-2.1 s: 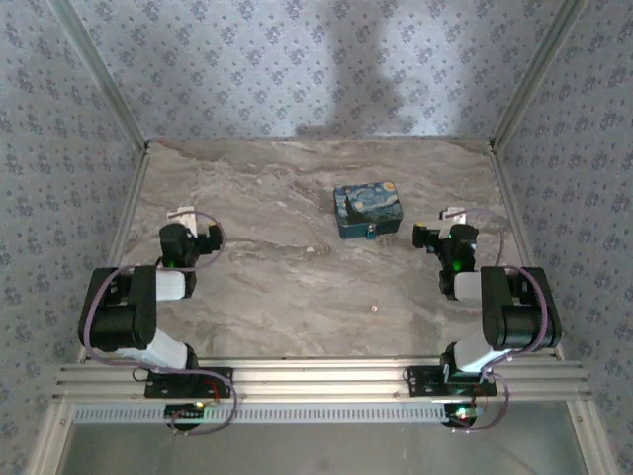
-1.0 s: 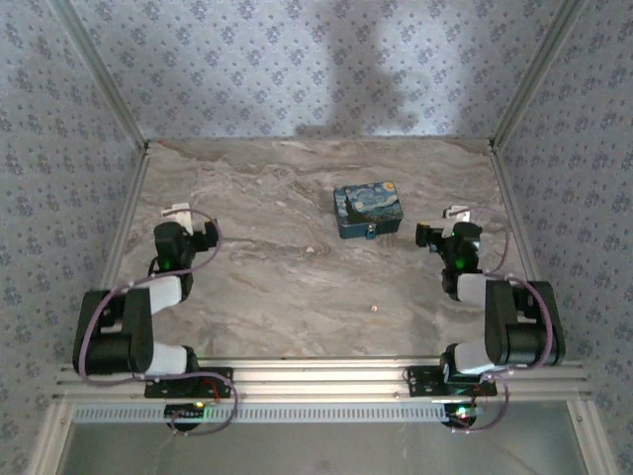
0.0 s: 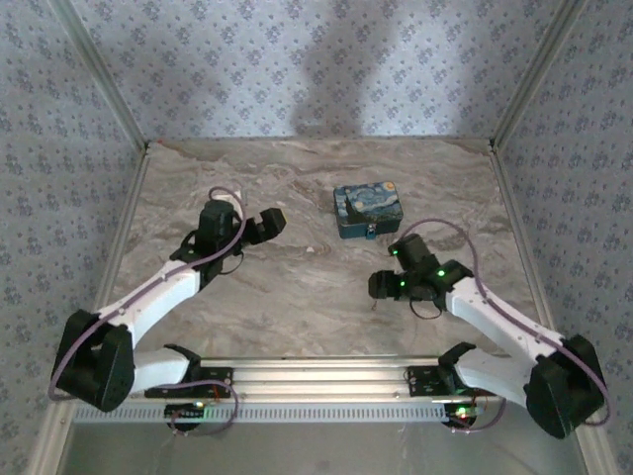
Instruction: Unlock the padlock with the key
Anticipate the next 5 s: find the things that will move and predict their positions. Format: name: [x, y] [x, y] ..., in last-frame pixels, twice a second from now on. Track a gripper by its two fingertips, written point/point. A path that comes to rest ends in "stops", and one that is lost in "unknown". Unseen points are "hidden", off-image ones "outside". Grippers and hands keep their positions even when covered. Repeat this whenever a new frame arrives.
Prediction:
robot's left gripper: [256, 225]/[281, 215] [263, 221]/[288, 211] [263, 221]/[288, 211] [263, 221]/[288, 211] [262, 222]/[286, 212] [267, 208]/[289, 198] [286, 212]/[300, 192] [314, 236]/[321, 208] [324, 235]/[329, 209] [325, 231]/[328, 212] [325, 229]/[327, 215]
robot's right gripper: [374, 288]/[396, 289] [368, 316]/[384, 311] [369, 311]/[378, 308] [374, 308]/[375, 308] [376, 297]/[377, 297] [359, 246]/[360, 245] [350, 231]/[351, 231] [329, 230]/[330, 229] [320, 232]/[320, 231] stops

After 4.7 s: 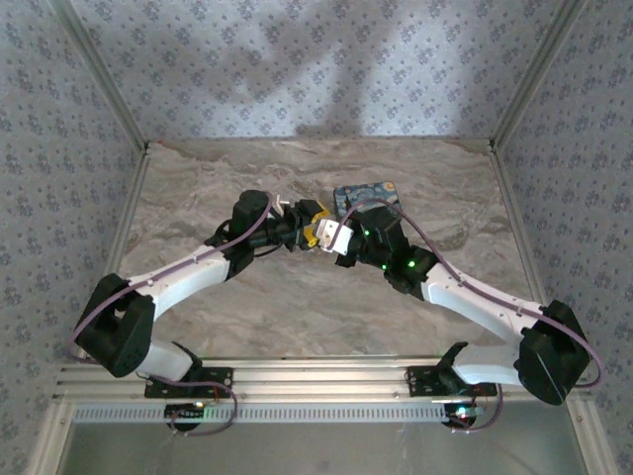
small metal key: hidden hidden hidden hidden [313, 205] [318, 204] [322, 203] [321, 202] [322, 208] [326, 223] [316, 233]
robot's left gripper: [325, 230]/[328, 213] [325, 228]/[327, 216] [325, 224]/[325, 223] [325, 223]/[325, 223] [310, 193]/[310, 193] [321, 191]/[321, 191] [322, 191]/[322, 191] [321, 191]/[321, 191] [315, 195]/[321, 194] [292, 192]/[304, 189] [300, 215]/[311, 204]
robot's right gripper: [321, 234]/[321, 233] [322, 235]/[322, 234] [323, 234]/[323, 233] [326, 235]/[326, 234] [342, 223]/[351, 215] [329, 209]/[335, 204] [320, 206]/[323, 204] [317, 205]/[319, 204] [319, 210]/[320, 210] [329, 221]/[329, 221] [327, 228]/[327, 227]

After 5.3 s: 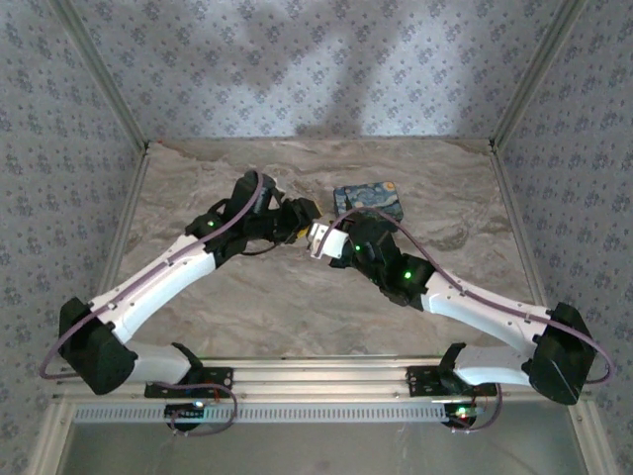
small metal key: [308, 237] hidden hidden [324, 225] [325, 228] [326, 232] [326, 230] hidden hidden hidden hidden
robot's left gripper: [311, 224]/[320, 215] [317, 224]/[321, 220] [320, 220]/[320, 220] [320, 222]/[320, 222] [323, 230]/[323, 230] [324, 231]/[324, 231] [322, 230]/[322, 230] [306, 212]/[320, 220] [336, 220]/[351, 225] [355, 212]/[372, 217] [352, 221]/[369, 228]
robot's right gripper: [326, 227]/[326, 226] [325, 224]/[326, 223] [325, 231]/[330, 222] [347, 223]/[358, 205] [330, 239]/[333, 224] [326, 238]/[327, 229] [326, 235]/[326, 234] [343, 231]/[343, 231] [403, 234]/[404, 234] [419, 242]/[420, 242] [422, 242]/[423, 242]

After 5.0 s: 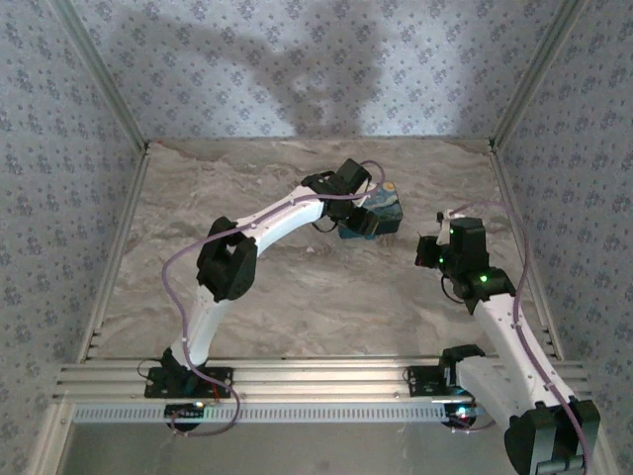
Starry Night tin box: [368, 210] [356, 221] [336, 230] stops
small blue padlock: [371, 234] [354, 246] [322, 251] [321, 251] [321, 251] [321, 251] [321, 251] [321, 251] hidden hidden hidden
robot's left gripper: [352, 221]/[369, 228] [335, 231]/[352, 239] [308, 228]/[326, 234] [303, 219]/[327, 228] [268, 223]/[299, 235] [264, 243]/[293, 257] [288, 252]/[307, 262] [302, 252]/[317, 259] [312, 250]/[326, 258] [316, 250]/[330, 256] [321, 253]/[333, 259]
robot's right gripper: [422, 242]/[422, 242] [423, 242]/[424, 242] [416, 243]/[417, 243] [400, 240]/[401, 240] [367, 234]/[368, 234] [344, 217]/[344, 217] [339, 226]/[339, 226] stops

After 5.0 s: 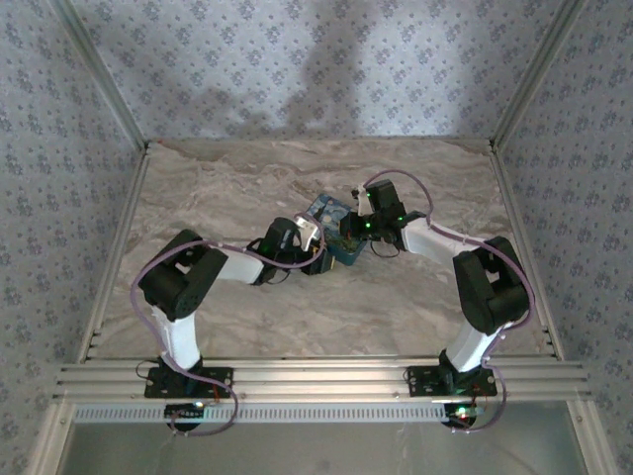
robot's left gripper: [321, 253]/[333, 259] [320, 251]/[331, 254] [322, 252]/[332, 254] [324, 252]/[331, 253] [326, 253]/[331, 252] [333, 251]/[338, 249] stops
robot's right gripper: [340, 228]/[341, 228] [340, 228]/[341, 228] [339, 229]/[340, 229] [339, 230]/[339, 230] [350, 233]/[351, 233] [354, 271]/[354, 271] [350, 266]/[350, 266] [349, 265]/[350, 265] [348, 263]/[348, 263] stops

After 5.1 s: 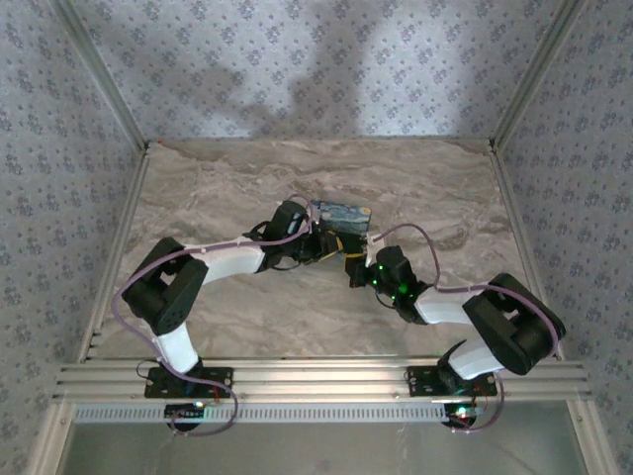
small metal key: [343, 255] [342, 250] [341, 253] hidden hidden hidden hidden [325, 258] stops
Starry Night tin box: [338, 229] [336, 227] [332, 227] [328, 227] [327, 229] [325, 230] [323, 229] stops
robot's left gripper: [336, 250]/[340, 248] [337, 246]/[340, 244] [336, 250]/[340, 247] [327, 255]/[339, 248] [318, 256]/[328, 246] [320, 260]/[327, 250] [320, 258]/[327, 249] [320, 256]/[325, 250] stops
robot's right gripper: [345, 258]/[346, 258] [344, 251]/[344, 251] [343, 255]/[344, 255] [342, 260]/[343, 260] [335, 266]/[336, 266] [331, 266]/[332, 266] [330, 265]/[330, 265] [328, 263]/[329, 263] [329, 261]/[330, 262] [337, 257]/[347, 259] [335, 265]/[352, 248]

